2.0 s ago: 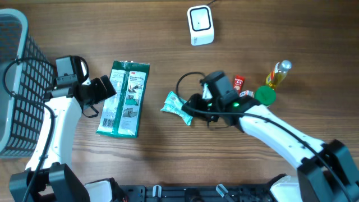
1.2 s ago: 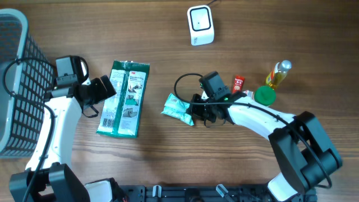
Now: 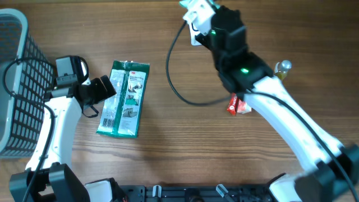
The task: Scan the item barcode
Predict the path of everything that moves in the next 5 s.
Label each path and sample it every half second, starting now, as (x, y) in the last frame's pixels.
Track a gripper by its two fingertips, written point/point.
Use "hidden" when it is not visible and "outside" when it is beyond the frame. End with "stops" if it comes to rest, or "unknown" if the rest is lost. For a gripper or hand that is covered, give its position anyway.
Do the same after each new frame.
small mint-green wipes packet: (197, 6) (202, 12) (206, 19) (207, 19) (201, 95) (217, 114) (217, 115) hidden hidden hidden (230, 113)
robot's right gripper: (210, 7)/(211, 6) (207, 7)/(207, 6) (207, 23)/(207, 23) (208, 21)/(208, 20) (209, 93)/(209, 93) (197, 87)/(211, 84) (168, 113)/(181, 112) (178, 117)/(192, 118) (198, 117)/(211, 120) (147, 92)/(160, 90) (129, 106)/(134, 104)

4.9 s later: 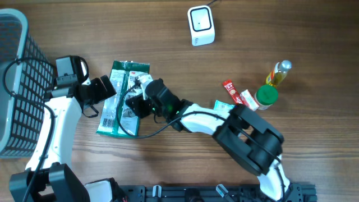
large green 3M gloves package: (124, 99) (131, 101) (136, 101) (144, 102) (156, 104) (165, 105) (169, 106) (171, 107) stops
robot's right gripper: (127, 103)/(133, 100) (139, 107)/(143, 106) (162, 99)/(169, 99) (135, 98)/(144, 95) (158, 107)/(168, 105) (164, 95)/(179, 93) (165, 120)/(165, 120) (174, 116)/(181, 115) (167, 115)/(189, 109) (168, 122)/(190, 116) (170, 121)/(194, 115)

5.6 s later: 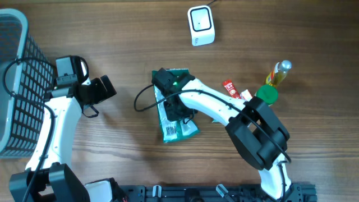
large green 3M gloves package: (175, 105) (167, 60) (175, 37) (195, 24) (216, 11) (217, 12) (214, 17) (201, 59) (192, 87) (191, 92) (191, 92)
robot's right gripper: (179, 116)/(180, 115) (180, 72)/(181, 71) (182, 26)/(183, 25) outside outside (214, 4)/(215, 4) outside (205, 87)/(205, 86) (191, 97)/(212, 81) (182, 84)/(204, 69) (182, 84)/(204, 68)

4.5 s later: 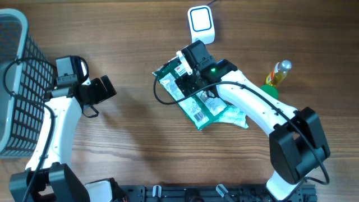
robot's left gripper: (87, 100)/(111, 88) (87, 100)/(111, 88) (87, 100)/(111, 88) (87, 100)/(111, 88) (87, 100)/(111, 88) (87, 100)/(111, 88) (87, 100)/(111, 88) (87, 100)/(111, 88) (87, 100)/(111, 88) (59, 89)/(91, 77) (60, 116)/(93, 106)
robot's right gripper: (182, 84)/(204, 69) (182, 84)/(204, 68) (185, 81)/(207, 65) (185, 78)/(207, 62) (278, 97)/(325, 78) (302, 104)/(350, 101) (268, 99)/(304, 95) (254, 104)/(284, 102) stops

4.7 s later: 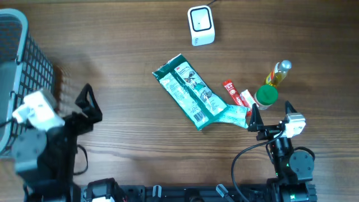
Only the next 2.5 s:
robot's left gripper: (52, 96)/(86, 84) (71, 120)/(103, 113) (81, 98)/(112, 99) (94, 107)/(122, 106) (101, 104)/(132, 110) (101, 103)/(132, 110)

